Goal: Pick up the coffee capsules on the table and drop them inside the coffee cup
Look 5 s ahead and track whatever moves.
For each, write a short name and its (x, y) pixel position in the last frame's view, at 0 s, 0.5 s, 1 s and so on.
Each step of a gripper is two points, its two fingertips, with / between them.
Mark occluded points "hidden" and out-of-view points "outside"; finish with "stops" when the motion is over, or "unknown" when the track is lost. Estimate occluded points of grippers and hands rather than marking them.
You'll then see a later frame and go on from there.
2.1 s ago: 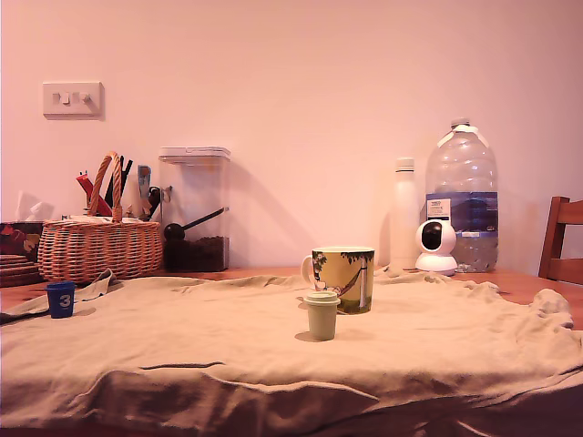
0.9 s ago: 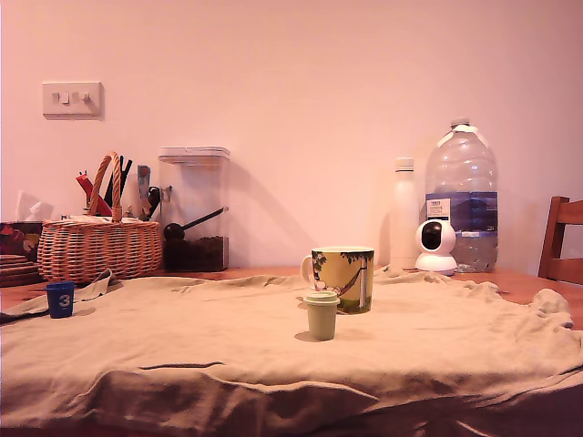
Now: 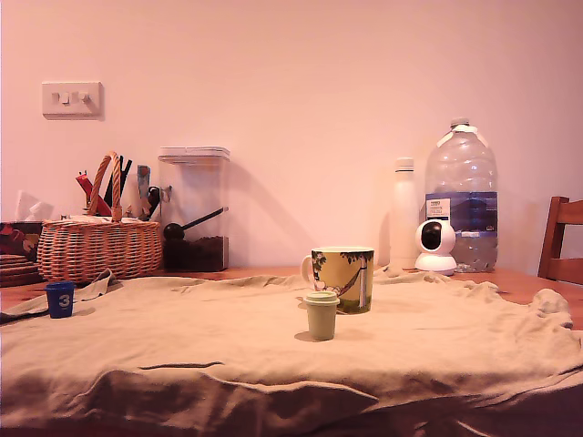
gripper: outside outside outside/(0, 211) outside/(23, 256) outside/(49, 281) (13, 289)/(60, 285) (14, 283)/(60, 282) (34, 295)/(76, 293) (38, 302)/(79, 300) (37, 306)/(78, 304) (49, 304)/(67, 303)

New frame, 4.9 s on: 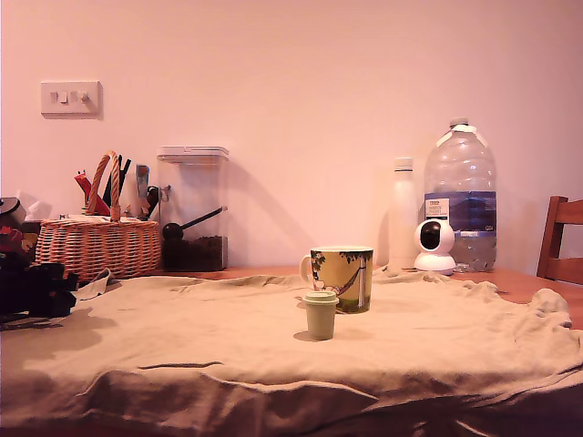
blue coffee capsule: (60, 300) (66, 288) (92, 252) (127, 221) (166, 200) (212, 184) (268, 178) (268, 178) (282, 182) (298, 190) (314, 197)
gripper: (46, 305)/(70, 303) (58, 295)/(74, 295) (92, 261)/(105, 260) (124, 240)/(135, 237) (170, 204)/(181, 200) (222, 196)/(235, 192) (265, 182)/(279, 179) (266, 189)/(280, 186) (276, 161)/(289, 156) (282, 141)/(295, 136) (319, 167)/(333, 163)

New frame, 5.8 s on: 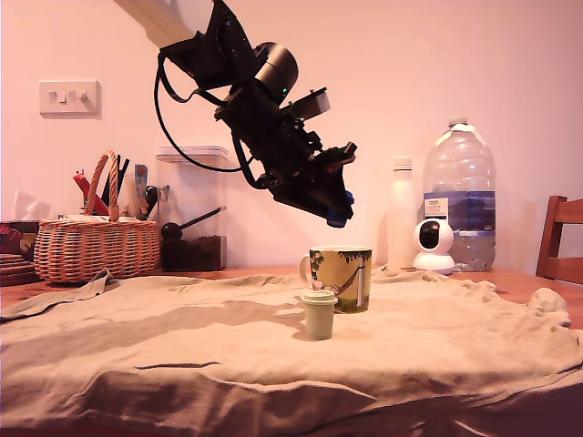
blue coffee capsule: (340, 208) (338, 213) (336, 230) hidden hidden hidden hidden hidden hidden hidden hidden
gripper: (335, 219)/(349, 217) (334, 224)/(347, 222) (328, 230)/(342, 229) (320, 233)/(347, 230) (327, 232)/(342, 231) (330, 232)/(330, 232) (324, 154)/(324, 154) (304, 157)/(305, 157) (285, 161)/(285, 161) (268, 195)/(268, 195) (248, 240)/(248, 240)

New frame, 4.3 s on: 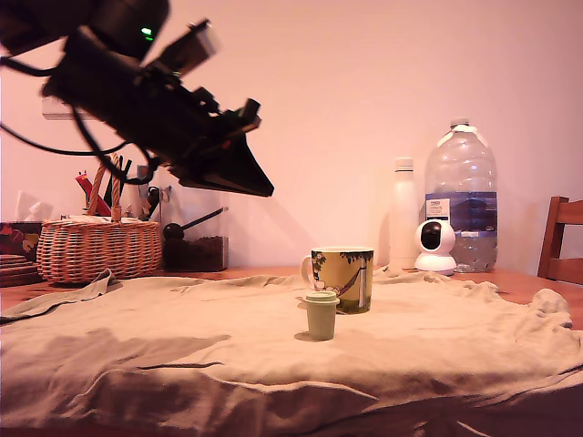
pale green coffee capsule: (322, 316) (322, 316) (322, 316) (322, 316) (322, 316) (322, 316) (322, 316) (322, 316) (321, 316) (319, 315) (344, 258)
gripper: (269, 191)/(269, 191) (255, 230)/(255, 230) (250, 247)/(254, 246) (245, 278)/(278, 276) (247, 289)/(297, 291) (265, 291)/(315, 292) (289, 301)/(339, 301) (300, 313)/(350, 313) (302, 324)/(352, 325) (313, 324)/(335, 326) (358, 286)/(373, 284)

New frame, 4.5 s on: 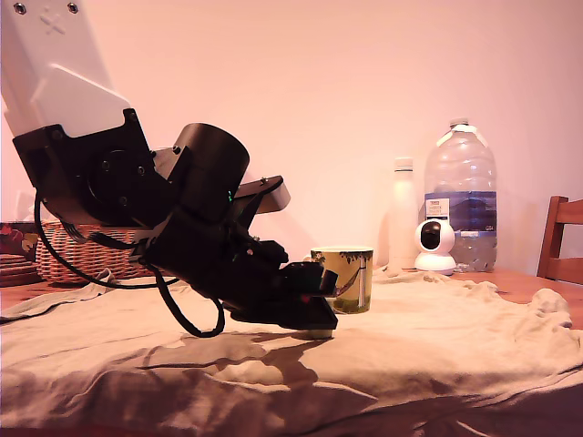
pale green coffee capsule: (319, 315) (344, 258) (369, 201) (324, 197) (325, 184) (333, 207) (332, 238) (336, 233) hidden hidden hidden
gripper: (313, 324)/(335, 326) (358, 286)/(373, 284) (367, 214)/(382, 210) (322, 210)/(336, 208) (323, 197)/(337, 194) (331, 240)/(346, 237) (330, 251)/(345, 250) (333, 245)/(348, 243) (324, 243)/(359, 239) (335, 198)/(346, 196) (300, 86)/(300, 86)

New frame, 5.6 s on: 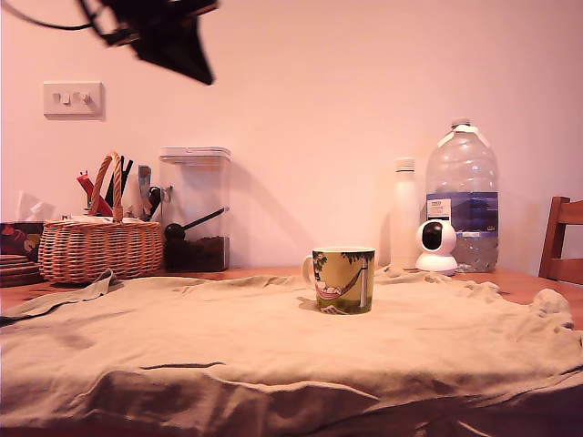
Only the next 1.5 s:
gripper: (208, 83)/(209, 83) (120, 154)/(120, 154) (37, 189)/(37, 189) outside

